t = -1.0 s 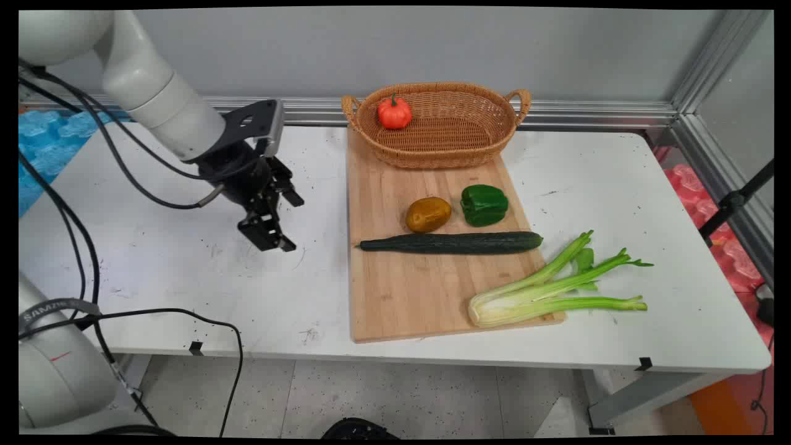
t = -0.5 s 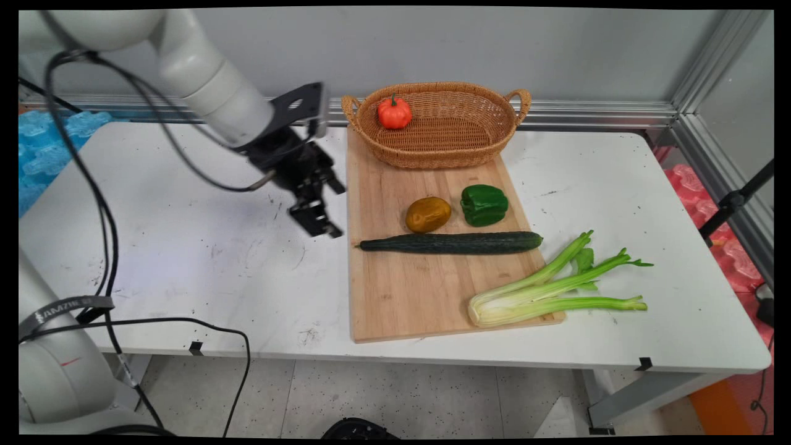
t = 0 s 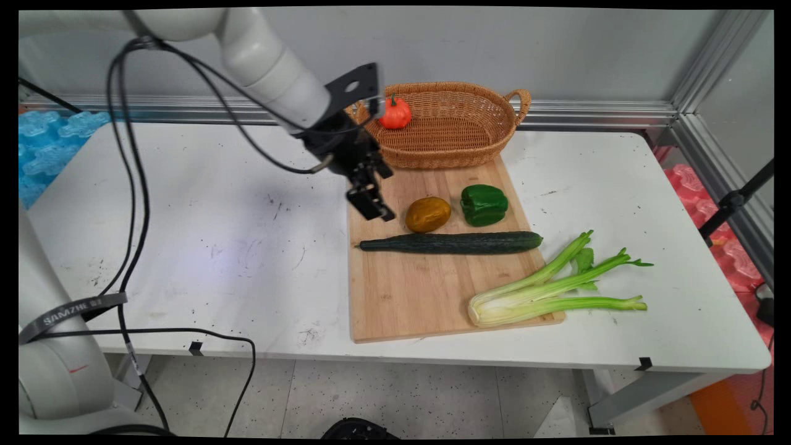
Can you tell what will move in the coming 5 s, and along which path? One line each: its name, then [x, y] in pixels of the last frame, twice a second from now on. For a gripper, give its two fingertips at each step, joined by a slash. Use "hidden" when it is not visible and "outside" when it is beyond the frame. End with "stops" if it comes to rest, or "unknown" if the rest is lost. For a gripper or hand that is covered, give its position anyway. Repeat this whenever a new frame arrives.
yellow-brown potato: [428, 215] [428, 215] [428, 215] [428, 216] [429, 216] [436, 197] [450, 164] [467, 123] [462, 110] [447, 117] [434, 121]
black robot gripper: [392, 218]/[389, 173] [422, 214]/[416, 172] [434, 219]/[425, 180] [435, 222]/[426, 190] [437, 226]/[426, 200] [445, 208]/[434, 185] [458, 175]/[447, 153] [476, 134]/[466, 113] [470, 120]/[460, 100] [453, 128]/[445, 107] [439, 133]/[433, 109]

